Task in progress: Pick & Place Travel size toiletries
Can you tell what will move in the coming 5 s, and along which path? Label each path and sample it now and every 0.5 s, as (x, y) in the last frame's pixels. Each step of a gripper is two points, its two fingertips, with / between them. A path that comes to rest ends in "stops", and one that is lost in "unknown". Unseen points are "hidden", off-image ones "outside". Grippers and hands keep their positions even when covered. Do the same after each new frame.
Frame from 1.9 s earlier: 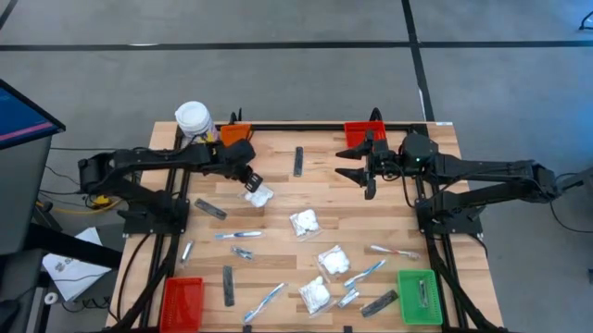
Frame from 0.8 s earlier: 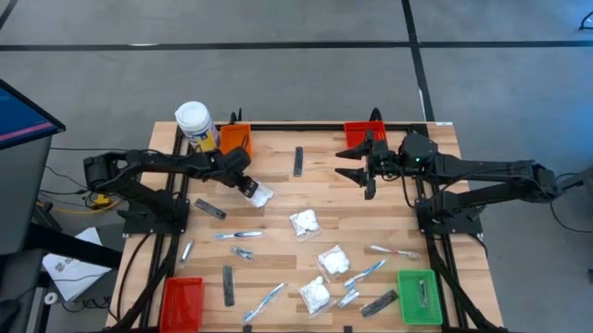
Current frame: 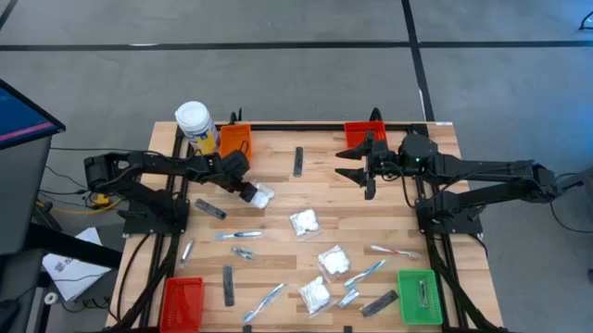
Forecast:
clear bag of cotton balls: (260, 195) (265, 198) (269, 200) (273, 201) (277, 203) (279, 205) (285, 209) (295, 200) (297, 191) (293, 196) (292, 195)
robot's left gripper: (246, 188)/(253, 193) (255, 192)/(259, 196) (250, 194)/(255, 198) (256, 200)/(260, 204) (263, 202)/(266, 205) (265, 202)/(266, 203) (277, 203)/(277, 203) (285, 199)/(285, 200) (287, 190)/(287, 190) (282, 196)/(282, 196) (282, 196)/(282, 196)
robot's right gripper: (335, 169)/(335, 155) (335, 169)/(335, 156) (335, 169)/(335, 156) (335, 169)/(335, 156) (335, 168)/(336, 154) (335, 168)/(336, 154) (335, 168)/(336, 154) (335, 172)/(336, 158) (316, 180)/(316, 166) (301, 192)/(302, 178) (304, 192)/(305, 178)

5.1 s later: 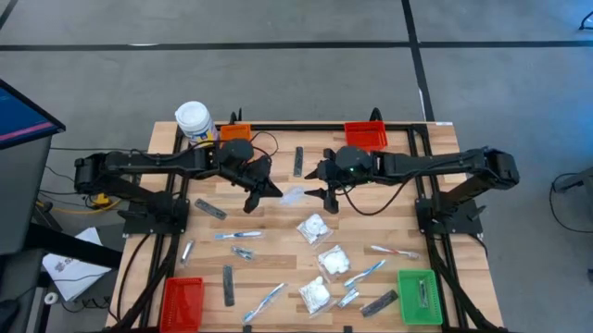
clear bag of cotton balls: (292, 195) (297, 191) (298, 190) (297, 173) (299, 157) (304, 154) (303, 155) (300, 155) stops
robot's left gripper: (282, 196)/(282, 196) (288, 191)/(288, 191) (288, 191)/(288, 191) (280, 166)/(280, 168) (256, 154)/(257, 157) (271, 155)/(272, 160) (282, 154)/(284, 168) (284, 155)/(286, 170) (284, 157)/(286, 170) stops
robot's right gripper: (304, 191)/(305, 178) (305, 192)/(305, 179) (306, 187)/(306, 184) (306, 173)/(306, 172) (302, 157)/(302, 157) (315, 156)/(315, 156) (311, 158)/(311, 158) (306, 158)/(307, 157) stops

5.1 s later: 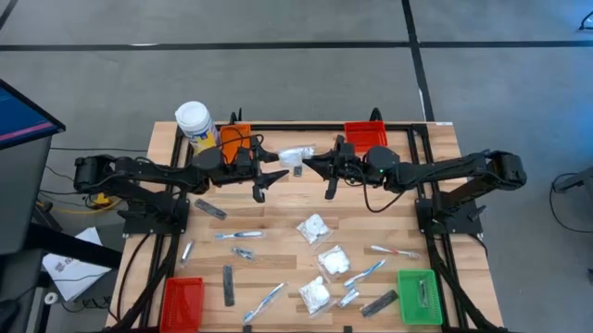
clear bag of cotton balls: (296, 155) (296, 158) (298, 163) (303, 174) (304, 184) (310, 185) (311, 182) (322, 167) (342, 143) (358, 120) (365, 126)
robot's left gripper: (288, 158)/(290, 171) (289, 165)/(289, 166) (289, 168)/(289, 169) (293, 181)/(293, 181) (297, 185)/(296, 186) (300, 183)/(300, 184) (300, 184)/(300, 185) (292, 171)/(293, 179) (281, 165)/(282, 175) stops
robot's right gripper: (303, 159)/(303, 158) (302, 161)/(303, 159) (315, 165)/(317, 155) (321, 180)/(324, 165) (312, 181)/(314, 167) (314, 183)/(316, 172) (317, 177)/(317, 174) (331, 153)/(331, 153) (357, 132)/(357, 132) (370, 116)/(370, 116) (366, 125)/(366, 125)

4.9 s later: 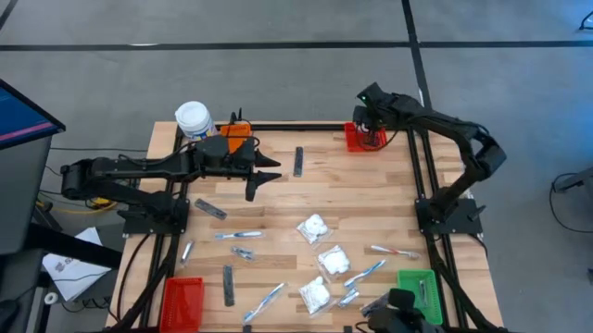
robot's left gripper: (281, 165)/(282, 175) (281, 166)/(282, 175) (281, 166)/(282, 175) (281, 166)/(282, 175) (281, 166)/(282, 175) (281, 166)/(282, 176) (281, 167)/(282, 176) (281, 166)/(282, 176) (285, 162)/(286, 172) (292, 217)/(291, 224) (254, 256)/(254, 261)
robot's right gripper: (368, 123)/(368, 123) (361, 126)/(361, 126) (357, 121)/(357, 120) (357, 120)/(358, 119) (353, 125)/(353, 125) (330, 146)/(330, 146) (316, 152)/(316, 152) (320, 161)/(320, 161) (339, 193)/(339, 193) (340, 201)/(340, 201) (343, 192)/(343, 192)

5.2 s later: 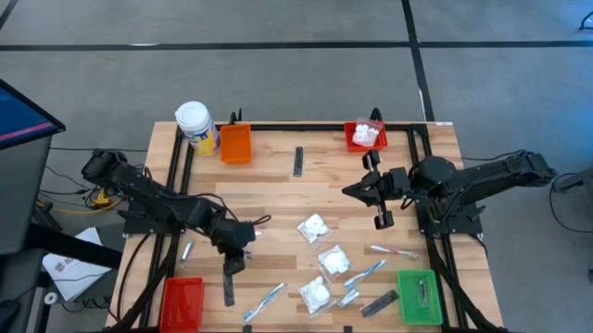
robot's left gripper: (243, 257)/(244, 262) (252, 256)/(251, 262) (255, 303)/(252, 308) (257, 323)/(253, 328) (260, 320)/(257, 324) (259, 307)/(259, 307) (261, 295)/(261, 295) (268, 296)/(268, 296) (267, 318)/(267, 318) (266, 305)/(266, 305) (262, 290)/(262, 290)
robot's right gripper: (343, 192)/(343, 192) (342, 193)/(342, 193) (341, 194)/(341, 194) (337, 202)/(337, 202) (336, 201)/(336, 201) (336, 199)/(336, 199) (335, 198)/(335, 198) (335, 199)/(335, 199) (336, 203)/(336, 203) stops

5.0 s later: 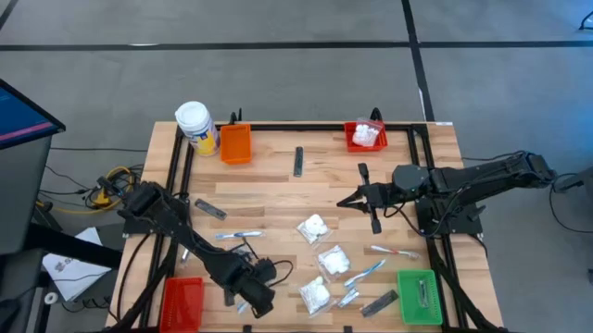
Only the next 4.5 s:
wrapped blue and white toothbrush: (257, 294) (255, 292) (255, 290) (253, 289) hidden hidden (236, 130) (237, 132) (238, 136) (240, 139)
robot's left gripper: (262, 290)/(262, 290) (255, 288)/(259, 293) (252, 282)/(257, 290) (250, 286)/(255, 292) (257, 281)/(258, 282) (256, 195)/(256, 195) (235, 128)/(236, 129) (245, 131)/(245, 132) (244, 137)/(244, 137) (239, 135)/(244, 137)

